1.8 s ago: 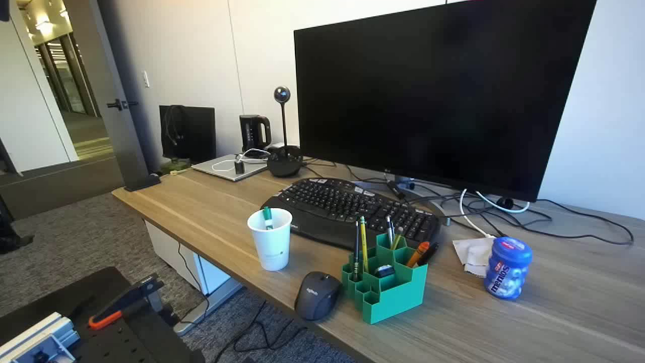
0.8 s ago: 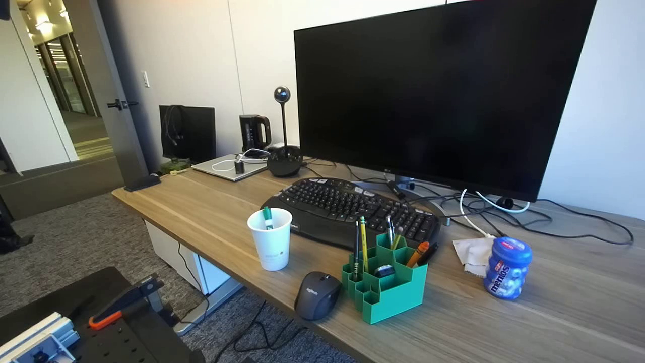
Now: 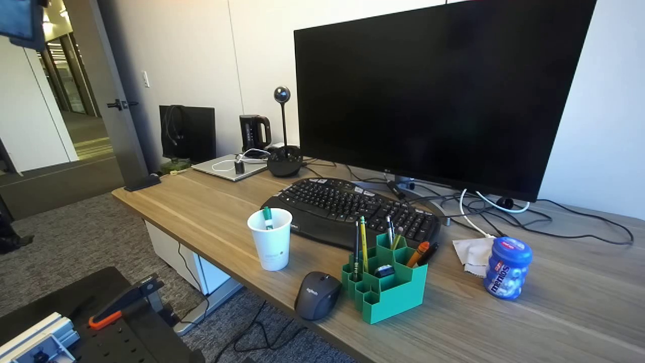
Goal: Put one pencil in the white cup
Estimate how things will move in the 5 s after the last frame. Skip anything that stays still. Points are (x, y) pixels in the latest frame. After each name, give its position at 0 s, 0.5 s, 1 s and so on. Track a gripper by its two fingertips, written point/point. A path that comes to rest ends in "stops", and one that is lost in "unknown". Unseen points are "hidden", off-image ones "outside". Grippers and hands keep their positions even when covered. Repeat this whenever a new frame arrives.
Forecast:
gripper: (13, 39)/(29, 48) (76, 77)/(60, 74) (145, 76)/(94, 74) (181, 93)/(117, 95) (145, 100)/(79, 93) (147, 101)/(81, 94) (219, 96)/(156, 94) (316, 111)/(252, 107) (399, 124)/(328, 119) (413, 118)/(343, 113) (408, 125)/(340, 118)

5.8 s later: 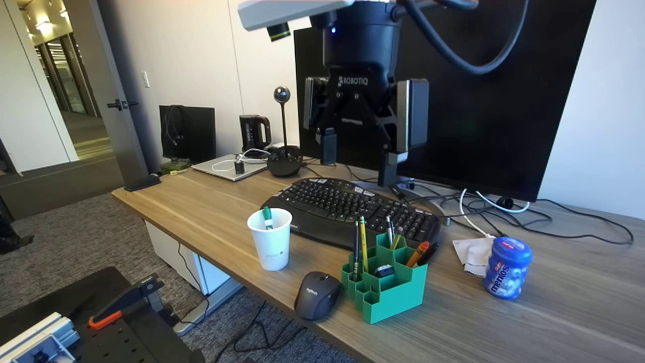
gripper: (384, 184)/(330, 165) (378, 188)/(326, 167) (389, 196)/(336, 175) (407, 222)/(358, 198) (431, 221)/(381, 196) (441, 223)/(391, 198) (441, 222)/(390, 197) (440, 223)/(390, 198) (439, 224)/(389, 199) (439, 224)/(389, 199) (436, 232)/(386, 206)

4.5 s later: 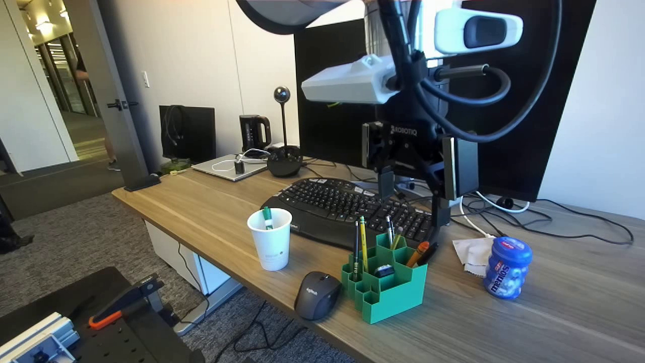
gripper: (439, 224)/(388, 199) (435, 234)/(386, 207) (429, 255)/(381, 225) (427, 256)/(380, 225) (425, 264)/(380, 232) (425, 262)/(381, 231) (427, 270)/(381, 238) (434, 276)/(387, 244) (434, 265)/(389, 236) (425, 256)/(383, 230) (418, 249)/(379, 225)

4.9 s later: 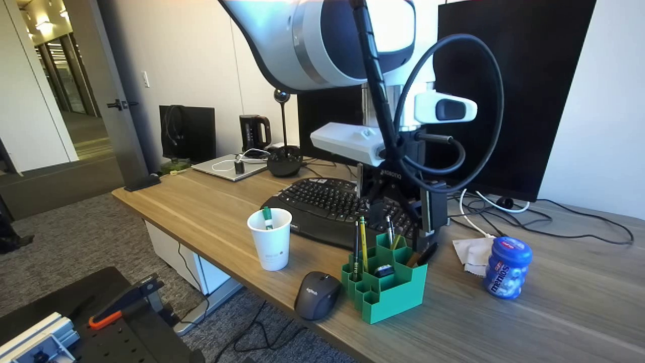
gripper: (418, 249)/(378, 225) (422, 246)/(383, 223) (425, 242)/(386, 220) (431, 241)/(392, 218) (434, 249)/(394, 225) (428, 255)/(388, 231) (423, 259)/(384, 234) (419, 258)/(381, 233) (412, 255)/(376, 231) (411, 251)/(376, 226) (411, 247)/(377, 222)

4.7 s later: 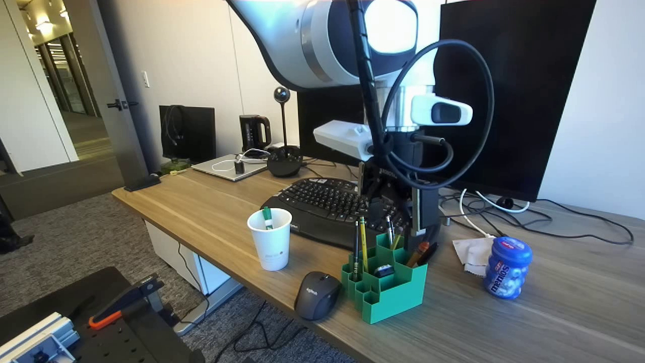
gripper: (410, 249)/(376, 224) (412, 245)/(378, 221) (415, 247)/(380, 222) (415, 249)/(380, 224) (414, 251)/(380, 226) (414, 253)/(379, 227) (412, 254)/(380, 230) (411, 254)/(382, 232) (402, 251)/(393, 244) (399, 248)/(399, 247) (401, 246)/(400, 245)

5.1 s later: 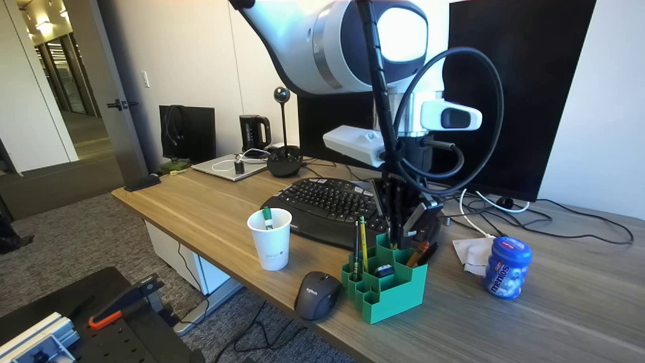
gripper: (403, 248)/(397, 244) (415, 251)/(389, 233) (424, 242)/(389, 218) (424, 241)/(389, 218) (424, 241)/(389, 218) (424, 242)/(389, 218) (424, 242)/(389, 219) (425, 244)/(389, 220) (422, 249)/(387, 224) (419, 251)/(388, 229) (407, 248)/(397, 240)

